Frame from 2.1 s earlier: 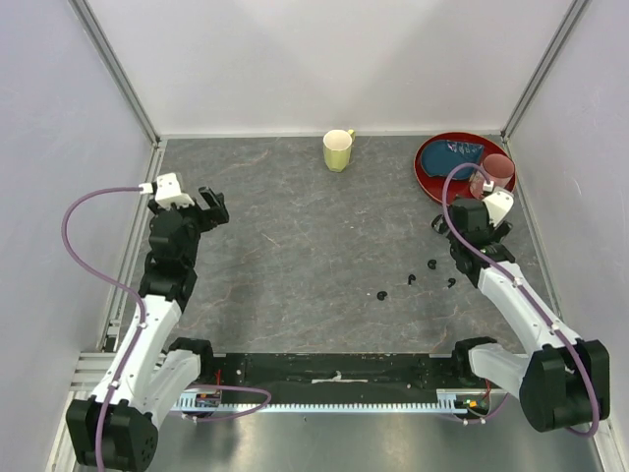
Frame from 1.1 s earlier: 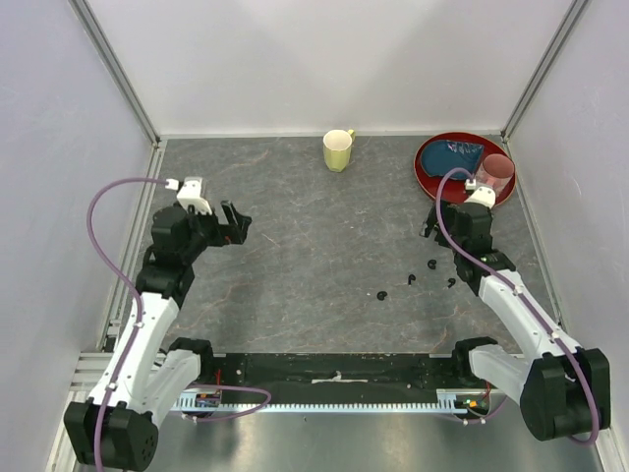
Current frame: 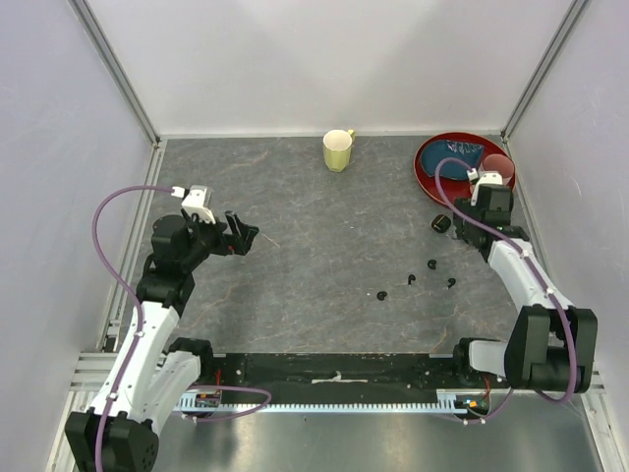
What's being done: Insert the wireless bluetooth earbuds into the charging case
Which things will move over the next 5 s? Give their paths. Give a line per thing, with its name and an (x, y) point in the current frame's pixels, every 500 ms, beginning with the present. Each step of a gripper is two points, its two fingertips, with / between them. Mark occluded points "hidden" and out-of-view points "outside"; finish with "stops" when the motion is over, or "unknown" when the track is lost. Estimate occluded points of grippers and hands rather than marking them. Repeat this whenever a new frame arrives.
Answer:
black charging case: hidden (469, 237) (469, 237) (469, 237) (468, 237) (467, 235) hidden (382, 242) (360, 249) (334, 257) (335, 258)
robot's left gripper: (229, 225)/(256, 228) (235, 227)/(261, 231) (235, 228)/(261, 231) (239, 230)/(264, 233) (239, 231)/(264, 234) (240, 233)/(264, 235) (242, 231)/(265, 229) (247, 234)/(269, 233) (261, 244)/(279, 243) (295, 255)/(307, 255) (313, 255)/(328, 254)
robot's right gripper: (462, 229)/(492, 229) (460, 237)/(484, 234) (461, 235)/(484, 233) (460, 237)/(478, 236) (458, 237)/(477, 237) (460, 236)/(474, 237) (460, 223)/(475, 224) (406, 221)/(419, 218) (352, 269)/(362, 261) (334, 268)/(343, 258) (331, 268)/(339, 257)

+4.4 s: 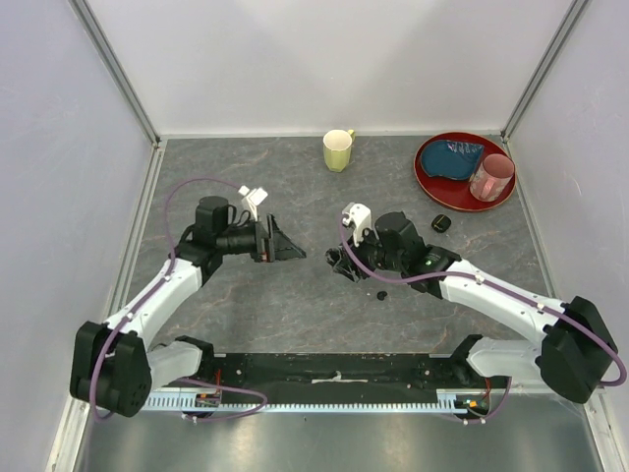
black charging case: (334, 257) (335, 257) (335, 258) (335, 259) (334, 257) (329, 251) (308, 226) (306, 226) (315, 227) (325, 230) (327, 231)
robot's left gripper: (293, 255)/(305, 255) (313, 255)/(327, 254) (324, 256)/(334, 255) (329, 260)/(336, 259) (331, 260)/(335, 259) (328, 252)/(332, 252) (304, 223)/(309, 226) (302, 223)/(307, 229) (312, 225)/(316, 232) (321, 227)/(325, 234) (323, 227)/(327, 234)
robot's right gripper: (335, 268)/(343, 257) (331, 268)/(339, 256) (329, 269)/(337, 258) (329, 267)/(337, 256) (328, 267)/(336, 257) (325, 270)/(343, 249) (346, 234)/(372, 223) (350, 221)/(364, 230) (347, 214)/(348, 234) (332, 214)/(332, 241) (328, 222)/(326, 244)

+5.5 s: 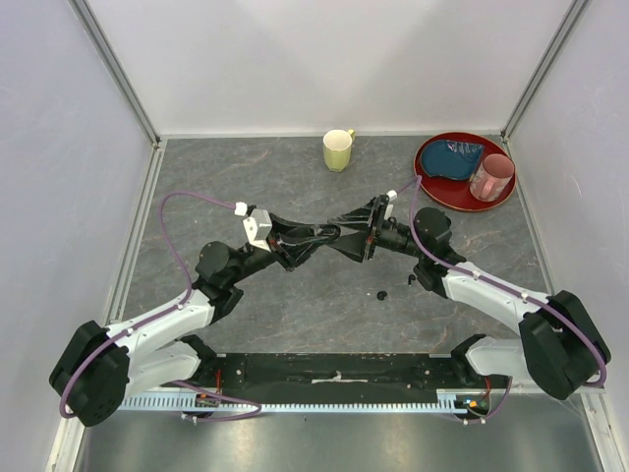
black charging case: (329, 232) (329, 232) (329, 231) (329, 230) (329, 229) (330, 229) (331, 229) (320, 233) (316, 237) stops
robot's right gripper: (328, 221)/(325, 240) (329, 225)/(326, 239) (329, 224)/(327, 237) (329, 222)/(326, 235) (330, 222)/(327, 235) (331, 222)/(327, 235) (332, 221)/(327, 236) (340, 202)/(344, 220) (331, 240)/(350, 232) stops

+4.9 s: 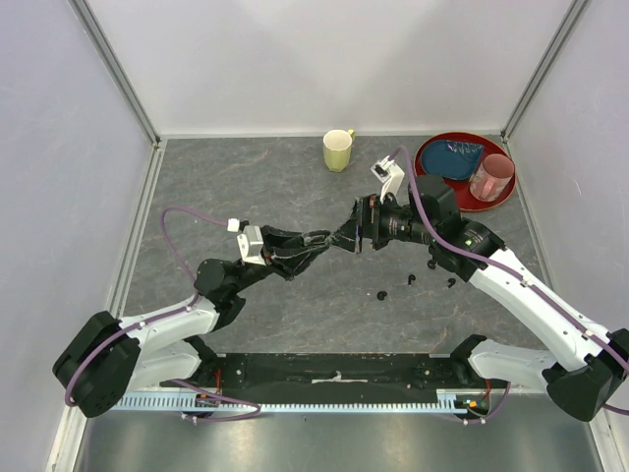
robot's left gripper: (326, 237)/(328, 245) (329, 244)/(331, 252) (328, 244)/(330, 253) (323, 246)/(325, 255) (322, 248)/(324, 256) stops
robot's right gripper: (328, 238)/(349, 230) (327, 229)/(349, 223) (337, 213)/(358, 209) (390, 197)/(412, 202) (405, 245)/(422, 252) (421, 253)/(435, 260) (425, 255)/(436, 260) (424, 260)/(433, 263) (422, 260)/(432, 263) (426, 260)/(433, 262) (431, 260)/(436, 262)

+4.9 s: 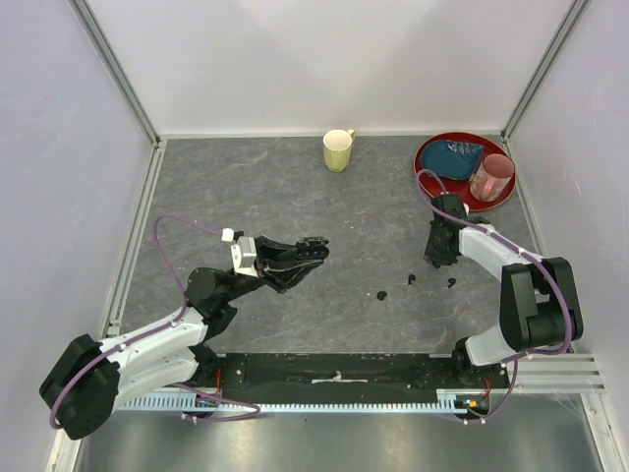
robot's right gripper: (430, 260)/(436, 262) (433, 258)/(438, 259) (427, 259)/(433, 261) (427, 261)/(434, 262) (430, 260)/(436, 261) (429, 260)/(438, 261) (423, 258)/(443, 261) (421, 259)/(440, 264) (418, 256)/(435, 262) (422, 262)/(440, 268) (425, 260)/(439, 265)

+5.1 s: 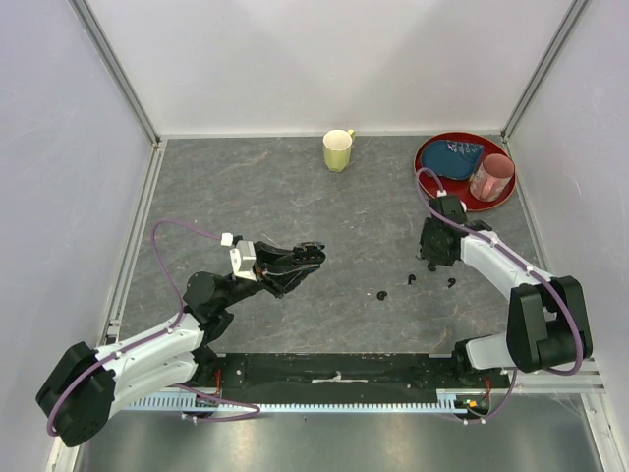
robot's right gripper: (421, 257)/(435, 261) (418, 262)/(431, 265) (421, 262)/(434, 265) (429, 263)/(438, 265) (425, 261)/(436, 263) (420, 262)/(439, 264) (423, 263)/(441, 267) (417, 260)/(433, 266) (417, 257)/(433, 263) (406, 257)/(420, 259) (409, 259)/(423, 260)

